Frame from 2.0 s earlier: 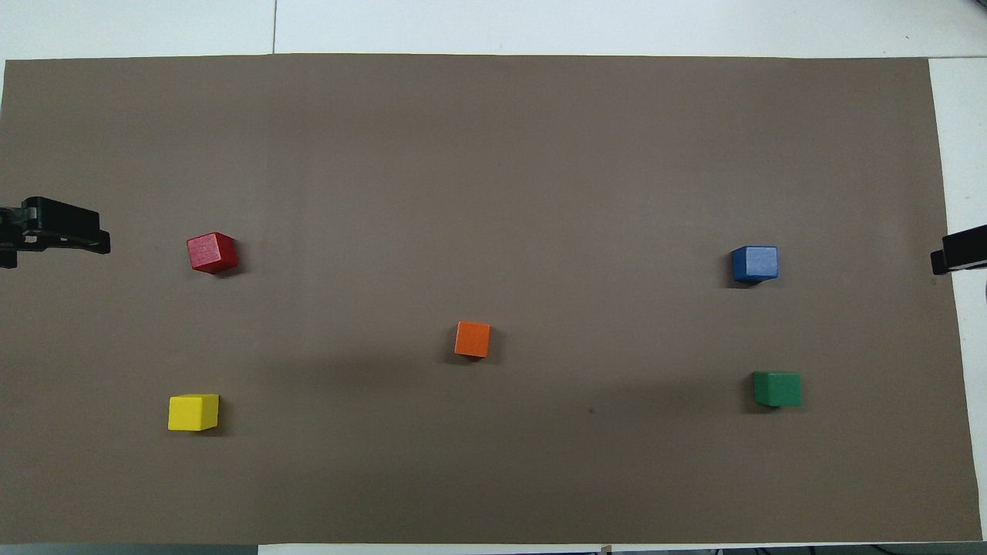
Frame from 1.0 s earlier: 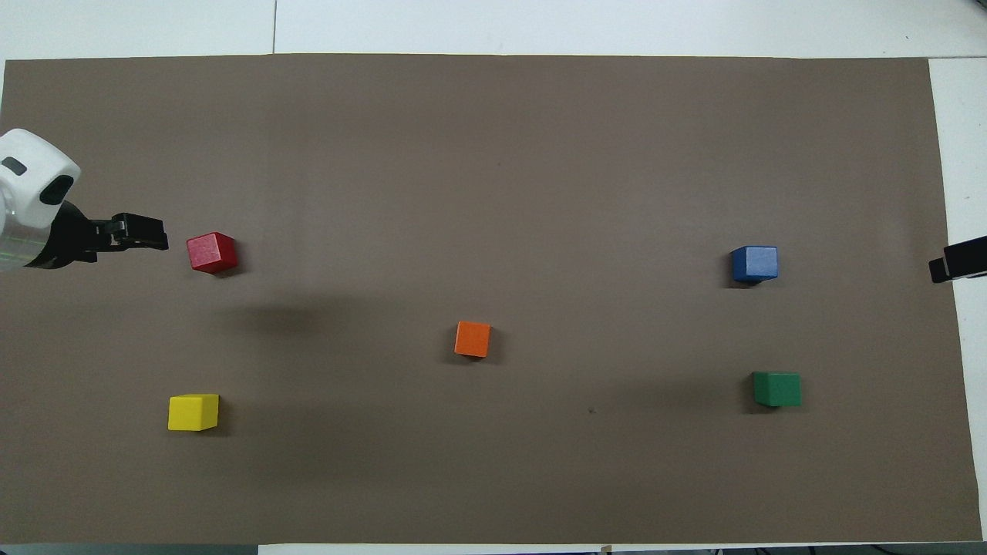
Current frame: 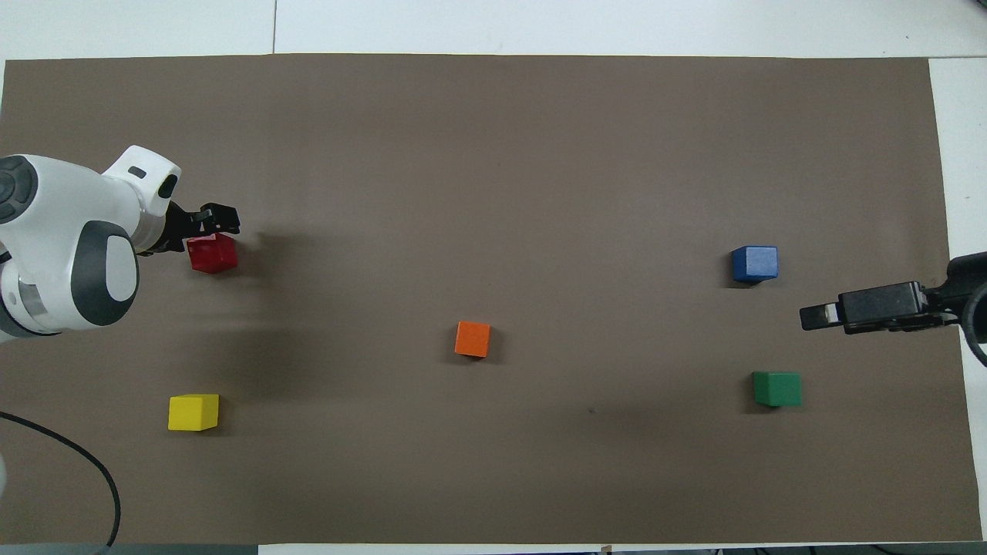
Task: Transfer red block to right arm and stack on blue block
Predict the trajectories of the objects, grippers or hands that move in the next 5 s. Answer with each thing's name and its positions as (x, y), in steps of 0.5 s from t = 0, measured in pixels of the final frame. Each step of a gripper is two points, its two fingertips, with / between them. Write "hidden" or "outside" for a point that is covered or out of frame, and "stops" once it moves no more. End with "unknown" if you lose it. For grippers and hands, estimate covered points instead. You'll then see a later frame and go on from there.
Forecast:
red block: (213, 253) (217, 256) (206, 230) (305, 269) (426, 298) (497, 324) (492, 341) (499, 344) (499, 354) (503, 367) (499, 363)
robot's left gripper: (234, 226)/(184, 243) (234, 245)/(205, 254) (232, 213)/(196, 232) (319, 234)/(287, 277) (478, 280)/(465, 340) (494, 302)/(493, 355) (489, 307)/(489, 360) (498, 313)/(499, 363) (500, 329)/(499, 379) (501, 334)/(501, 384) (486, 325)/(484, 411)
robot's right gripper: (838, 327)/(804, 320) (825, 308)/(811, 308) (744, 270)/(739, 271) (673, 280)/(698, 278) (633, 289)/(690, 279) (578, 324)/(642, 322) (527, 332)/(596, 331) (475, 348)/(543, 349) (471, 349)/(529, 351) (475, 351)/(519, 354) (475, 351)/(520, 354)

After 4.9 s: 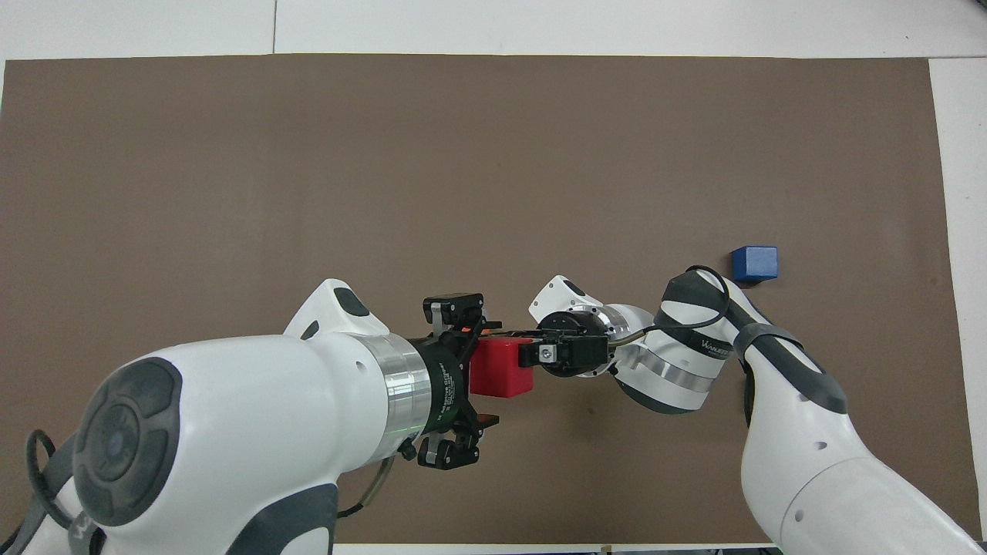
red block: (501, 367) (488, 348) (550, 309) (641, 301) (749, 270) (779, 251) (771, 254) (764, 257) stops
robot's left gripper: (494, 324)/(493, 411) (373, 274)/(371, 358) (205, 224)/(188, 300) (146, 251)/(81, 299) (70, 238)/outside (133, 244)/(46, 264) (114, 235)/(27, 259) (118, 240)/(32, 264) (115, 241)/(29, 265) (139, 235)/(54, 256) (146, 237)/(61, 258)
robot's right gripper: (475, 351)/(519, 354) (466, 332)/(505, 336) (525, 290)/(540, 287) (659, 292)/(648, 292) (769, 265)/(737, 266) (800, 241)/(763, 237) (785, 249)/(750, 244) (783, 252)/(748, 248) (786, 252)/(745, 247) (797, 251)/(739, 244) (868, 209)/(796, 212)

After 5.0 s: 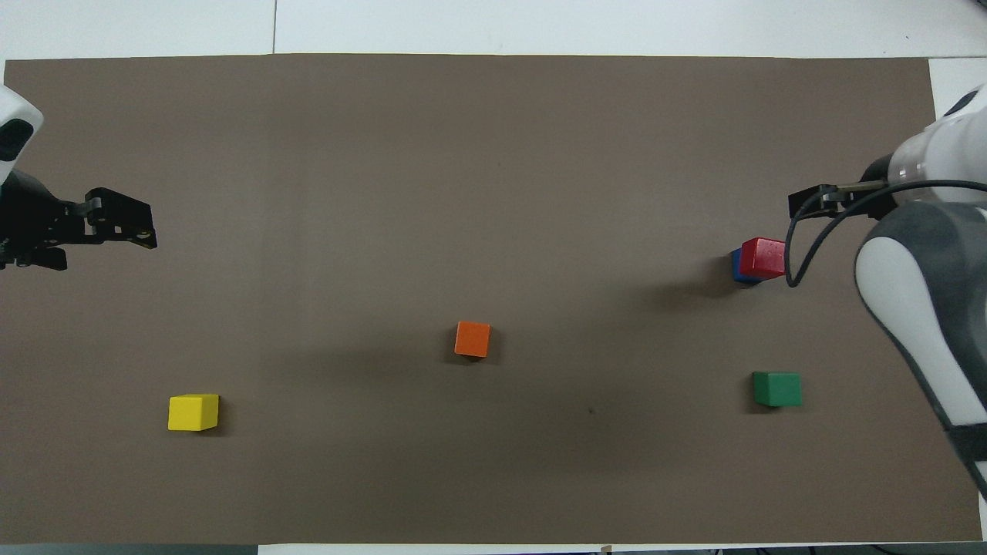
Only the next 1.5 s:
robot's right gripper: (878, 206)/(805, 210) (985, 249)/(894, 254) outside/(967, 276) outside/(966, 263)

